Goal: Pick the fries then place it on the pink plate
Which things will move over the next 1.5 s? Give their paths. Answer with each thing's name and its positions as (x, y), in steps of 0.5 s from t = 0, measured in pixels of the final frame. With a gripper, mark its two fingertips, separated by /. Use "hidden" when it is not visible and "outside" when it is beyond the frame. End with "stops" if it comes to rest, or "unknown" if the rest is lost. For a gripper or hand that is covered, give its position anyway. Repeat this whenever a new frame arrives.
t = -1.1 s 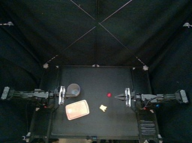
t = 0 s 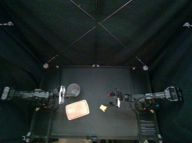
right gripper: (108, 95)/(109, 103) (106, 101)/(105, 109) (105, 104)/(103, 111) (104, 105)/(102, 111)

